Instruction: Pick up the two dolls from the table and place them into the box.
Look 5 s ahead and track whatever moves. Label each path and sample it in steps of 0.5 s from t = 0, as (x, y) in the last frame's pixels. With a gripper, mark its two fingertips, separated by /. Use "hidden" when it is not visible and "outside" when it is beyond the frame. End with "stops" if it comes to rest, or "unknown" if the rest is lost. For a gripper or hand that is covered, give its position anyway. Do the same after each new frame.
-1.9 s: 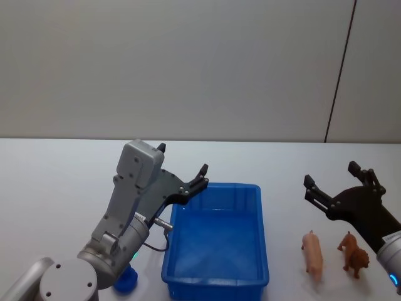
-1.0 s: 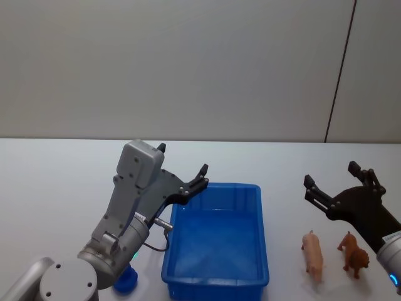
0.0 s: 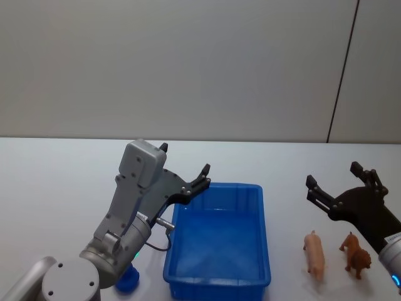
brown toy lion: (354, 253) (354, 253) (354, 253) (354, 253) (354, 253) (354, 253) (354, 253) (357, 248) (331, 231) (305, 214) (279, 197)
robot's right gripper: (306, 182)/(347, 168) (307, 182)/(349, 169) (321, 198)/(363, 187) (341, 216)/(384, 204) (345, 234)/(386, 222) (342, 253)/(380, 240) (341, 258)/(368, 249) (346, 251)/(362, 245) (344, 227)/(361, 221) (317, 209)/(334, 201) (272, 205)/(286, 195)

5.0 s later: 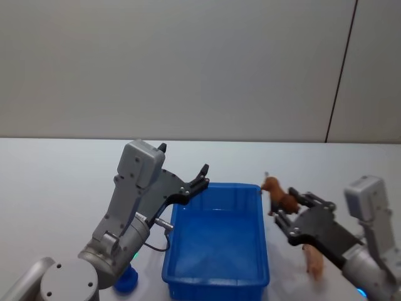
brown toy lion: (279, 197) (239, 218) (200, 243) stops
pink toy pig: (313, 256) (313, 256) hidden (313, 256) (313, 256) (313, 256) (313, 256) (313, 256) (310, 246) (298, 222) (270, 195)
robot's right gripper: (272, 205)/(286, 195) (235, 214)/(253, 199) (227, 221)/(258, 197) (257, 226)/(292, 205) (295, 240)/(334, 224) (305, 256)/(344, 241) (300, 266)/(338, 251) (301, 268)/(328, 258) (303, 262)/(316, 257) (297, 235)/(311, 230) (267, 210)/(280, 204)

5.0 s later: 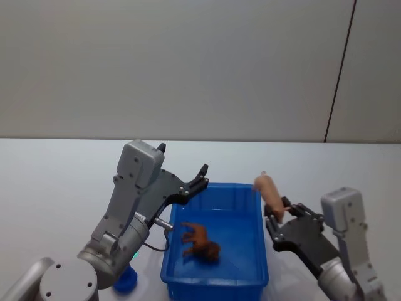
pink toy pig: (270, 195) (227, 241) (232, 245) stops
robot's left gripper: (162, 145)/(202, 165) (162, 145)/(202, 165) (162, 145)/(202, 165) (162, 145)/(202, 165) (162, 145)/(202, 165) (155, 151)/(195, 168) (133, 169)/(173, 183) (114, 197)/(154, 207) (104, 222)/(144, 230) (102, 240)/(141, 247) (105, 251)/(140, 258)
robot's right gripper: (267, 210)/(280, 204) (230, 218)/(251, 207) (220, 223)/(255, 206) (254, 219)/(292, 205) (289, 223)/(330, 213) (300, 224)/(341, 215) (303, 225)/(345, 216) stops

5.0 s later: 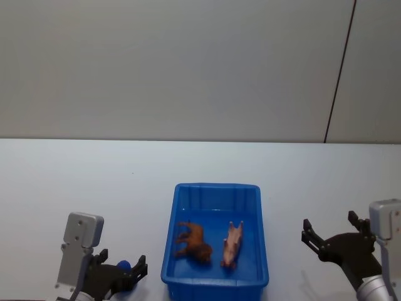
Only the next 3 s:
blue pawn-shaped toy: (125, 277) (125, 277) (126, 269) (143, 241) (159, 213) (187, 219) (205, 224)
robot's left gripper: (105, 251)/(140, 258) (114, 259)/(133, 262) (119, 252)/(128, 254) (127, 220)/(133, 221) (153, 192)/(156, 194) (183, 181)/(191, 186) (209, 176)/(231, 193)

